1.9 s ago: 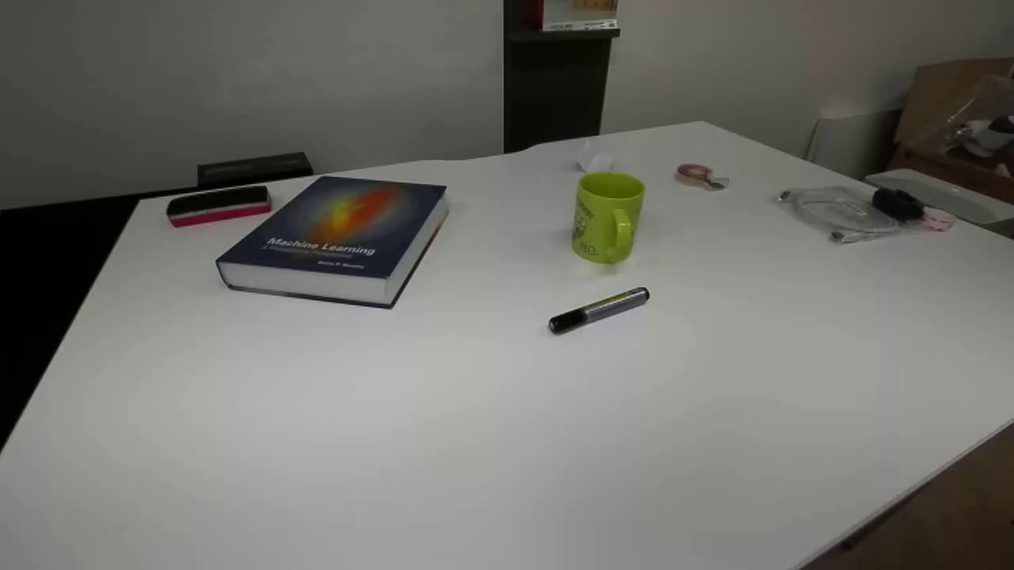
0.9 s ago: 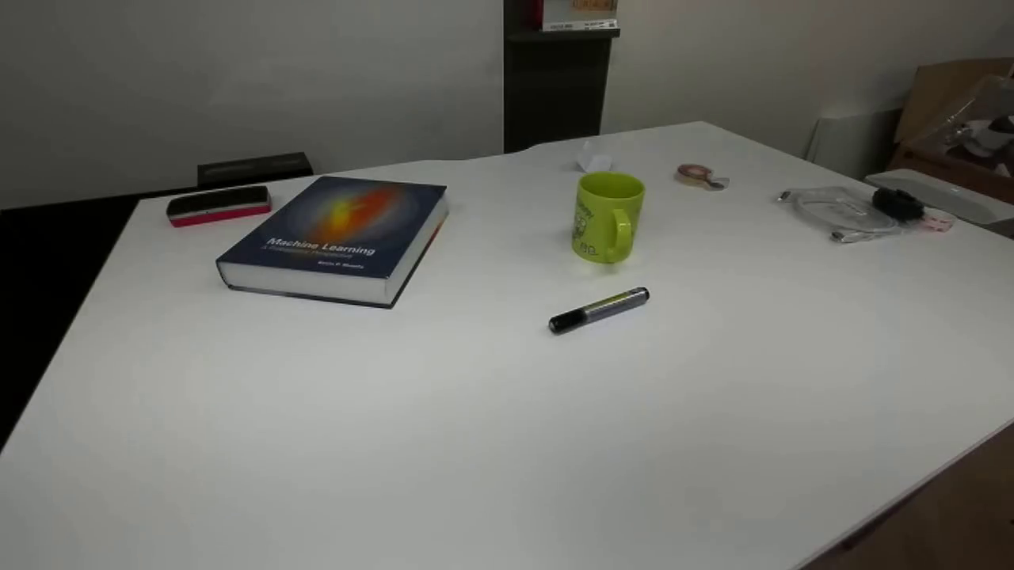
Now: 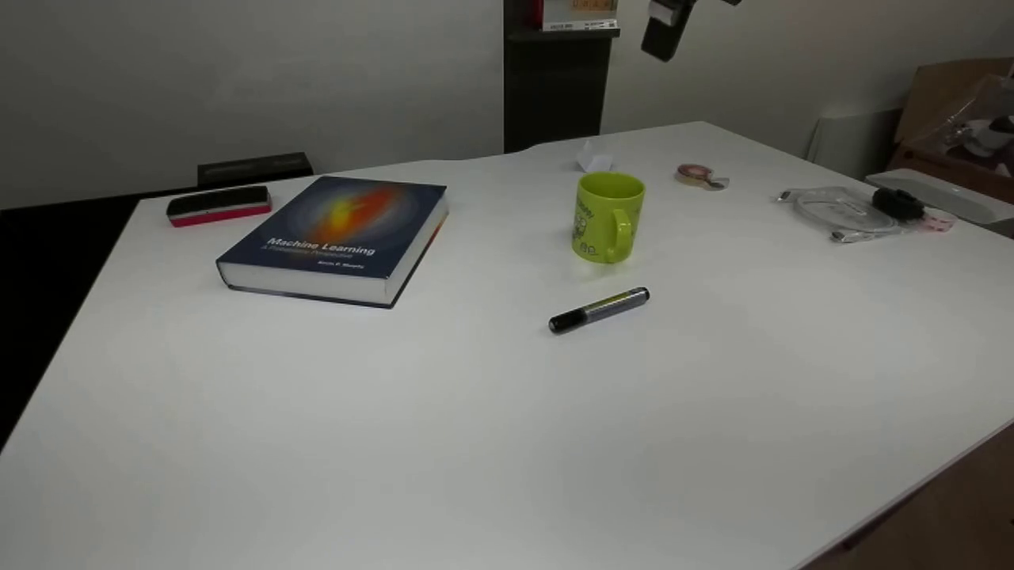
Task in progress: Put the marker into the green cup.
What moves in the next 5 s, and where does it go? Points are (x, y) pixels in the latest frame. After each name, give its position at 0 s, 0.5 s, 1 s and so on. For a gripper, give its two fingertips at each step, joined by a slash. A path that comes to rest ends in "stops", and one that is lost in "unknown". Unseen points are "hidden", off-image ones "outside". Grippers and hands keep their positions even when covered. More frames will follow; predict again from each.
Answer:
gripper: outside/(656, 48) (659, 86)/(615, 129) (635, 111)/(641, 145) (645, 124)/(667, 160) (650, 186)/(700, 230) (595, 215)/(628, 269) (594, 224)/(630, 278) (589, 260)/(634, 314) (601, 282)/(646, 332) (611, 305)/(635, 333) (616, 303)/(625, 314)

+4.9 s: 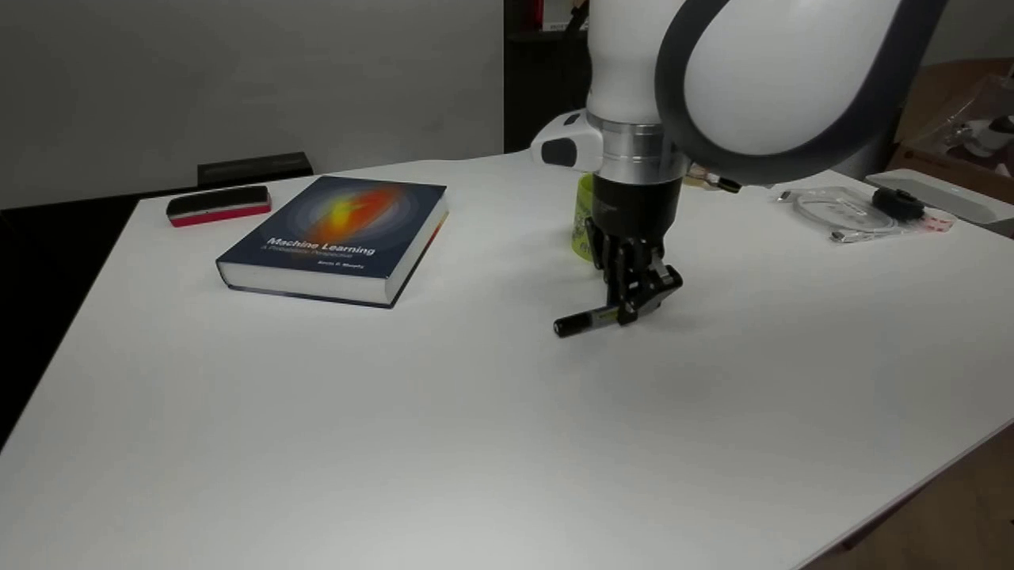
black and grey marker: (607, 315) (669, 204) (726, 104) (745, 90) (734, 132) (719, 142) (703, 159) (686, 154) (667, 147) (646, 147) (632, 154)
gripper: (616, 307)/(625, 318) (644, 225)/(652, 235) (745, 94)/(752, 100) (758, 92)/(757, 98) (752, 138)/(744, 144) (737, 143)/(725, 148) (717, 162)/(705, 167) (704, 166)/(688, 168) (676, 140)/(658, 140) (660, 155)/(642, 153) (642, 160)/(624, 157)

